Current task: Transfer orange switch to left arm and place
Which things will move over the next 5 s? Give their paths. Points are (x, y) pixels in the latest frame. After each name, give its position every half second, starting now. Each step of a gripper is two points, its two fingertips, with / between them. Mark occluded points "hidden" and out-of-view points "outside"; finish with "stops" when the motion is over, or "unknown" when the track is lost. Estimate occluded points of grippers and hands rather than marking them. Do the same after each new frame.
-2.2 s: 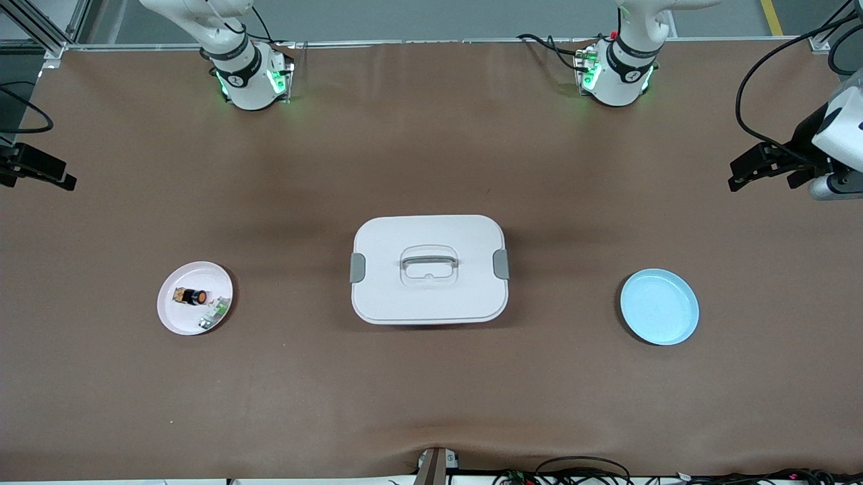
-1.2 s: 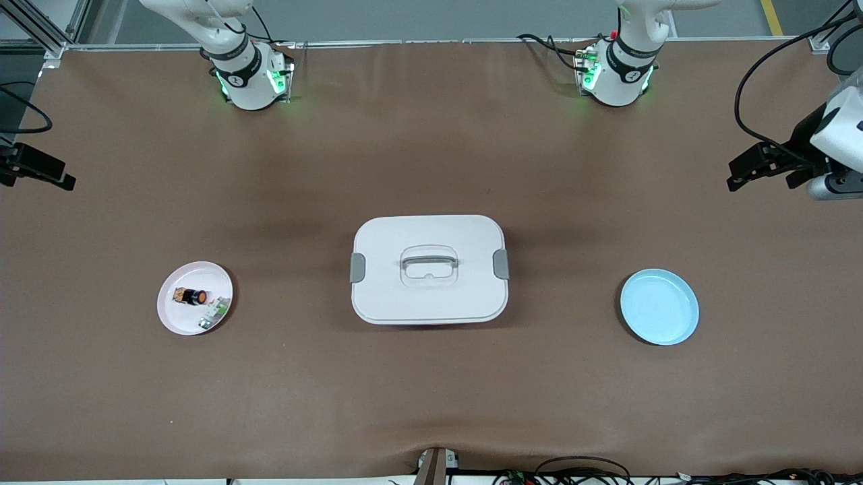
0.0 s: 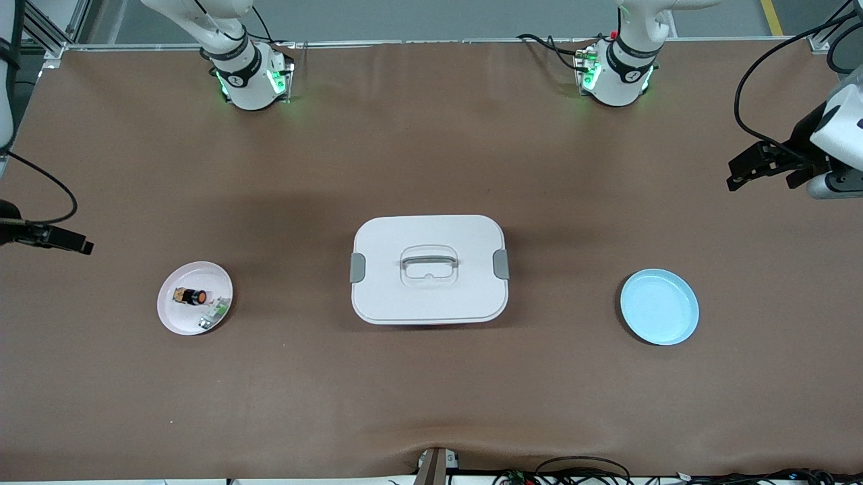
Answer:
robot's right gripper: (43, 243)/(89, 250) (61, 271)/(104, 279) (100, 280)/(138, 287) (132, 289)/(167, 296) (156, 290)/(189, 296) (161, 296)/(195, 300) (167, 296)/(200, 299) (168, 296)/(201, 298) (169, 295)/(201, 298) (172, 294)/(202, 296) (179, 291)/(203, 294)

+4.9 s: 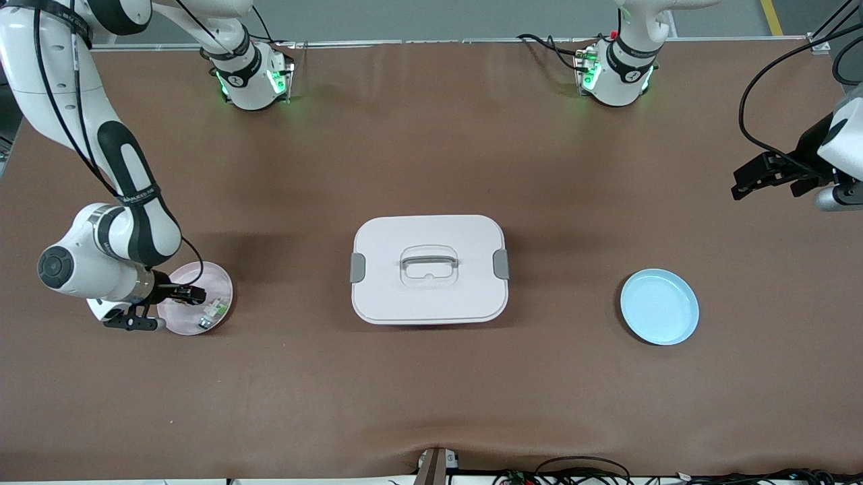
orange and black switch: (190, 296) (185, 288) (194, 272) (220, 257) (258, 250) (287, 246) (315, 246) (344, 246) (380, 241) (416, 232) (421, 225)
robot's left gripper: (736, 195)/(790, 192) (736, 195)/(790, 192) (728, 195)/(780, 193) (699, 168)/(732, 172) (668, 161)/(689, 169) (604, 191)/(629, 195) (534, 210)/(563, 208) (472, 204)/(505, 203) (421, 201)/(457, 202) (404, 201)/(440, 203) (423, 216)/(458, 215)
robot's right gripper: (177, 294)/(201, 296) (178, 282)/(200, 289) (175, 262)/(196, 276) (222, 243)/(239, 268) (258, 233)/(271, 263) (286, 225)/(297, 258) (317, 227)/(327, 262) (345, 230)/(351, 266) (383, 220)/(388, 256) (422, 217)/(427, 251) (423, 211)/(429, 244)

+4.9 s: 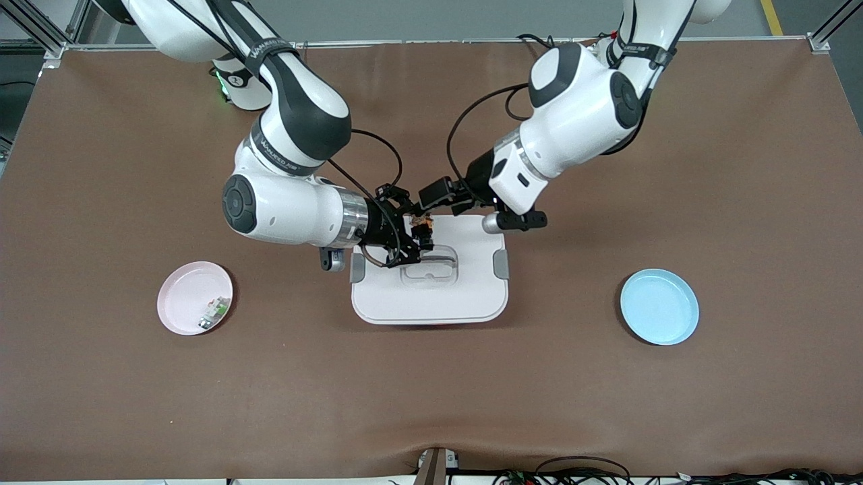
robot's right gripper: (423, 214)/(429, 247) (424, 203)/(429, 238) (435, 198)/(442, 232) (435, 199)/(441, 233) (435, 200)/(440, 234) (435, 200)/(440, 234) (435, 200)/(440, 234) (434, 200)/(440, 235) (431, 195)/(438, 241) (429, 198)/(435, 243) (410, 206)/(421, 250)

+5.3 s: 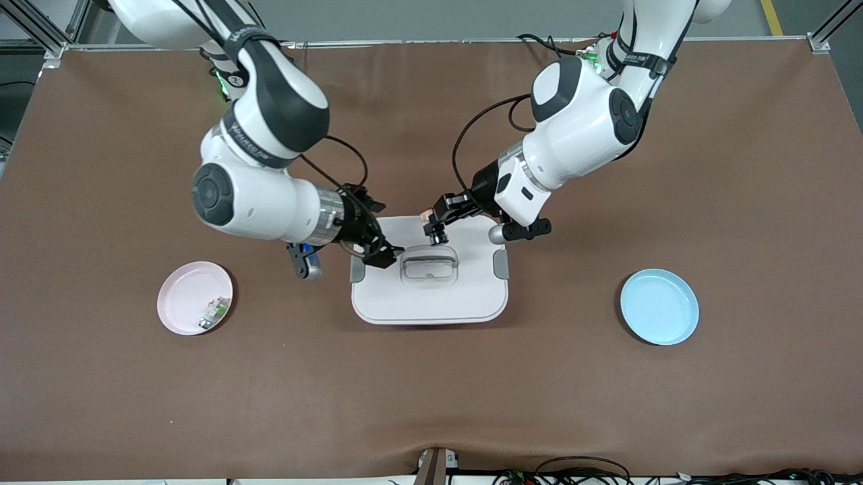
orange and black switch: (433, 222) (458, 222) (500, 221) (561, 225) (623, 240) (671, 242) (719, 243) (722, 263) (704, 288) (677, 301) (659, 309)
robot's left gripper: (431, 222)/(442, 220) (450, 222)/(462, 221) (497, 218)/(511, 217) (559, 224)/(573, 221) (626, 242)/(639, 237) (694, 249)/(704, 240) (738, 249)/(744, 237) (736, 271)/(739, 257) (709, 299)/(710, 285) (679, 312)/(679, 299) (660, 316)/(660, 303)
robot's right gripper: (383, 210)/(400, 250) (302, 218)/(327, 254) (216, 230)/(248, 258) (158, 245)/(190, 267) (148, 266)/(183, 280) (150, 273)/(185, 284) (152, 274)/(186, 284) (150, 275)/(184, 284) (137, 279)/(172, 286) stops

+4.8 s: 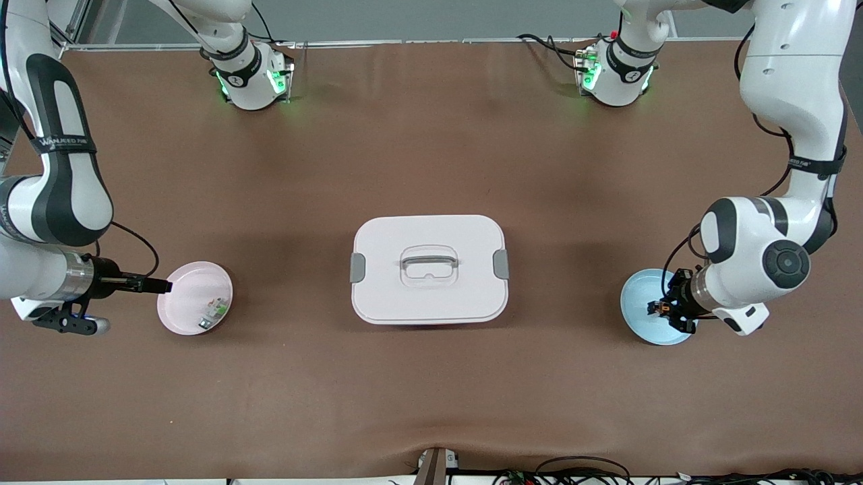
robot's left gripper: (664, 316)/(664, 303) (659, 316)/(658, 303) (660, 316)/(660, 303) (665, 326)/(664, 299) (678, 342)/(676, 304) (684, 343)/(685, 305) (680, 324)/(701, 294) (669, 303)/(706, 293) (696, 282)/(739, 274) (717, 250)/(765, 248) (714, 216)/(763, 214)
robot's right gripper: (131, 281)/(168, 287) (131, 281)/(168, 287) (131, 281)/(168, 287) (131, 281)/(168, 287) (130, 282)/(167, 288) (98, 279)/(140, 285) (49, 268)/(97, 271) (13, 249)/(67, 254) (8, 247)/(64, 251) (12, 224)/(69, 228) (29, 212)/(88, 216)

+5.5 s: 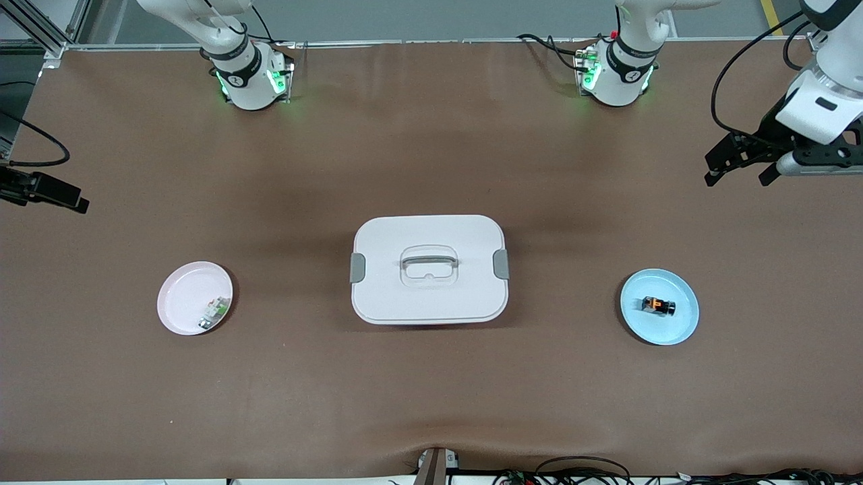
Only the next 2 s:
robot's left gripper: (709, 183)/(759, 183) (728, 178)/(782, 178) (733, 201)/(788, 201) stops

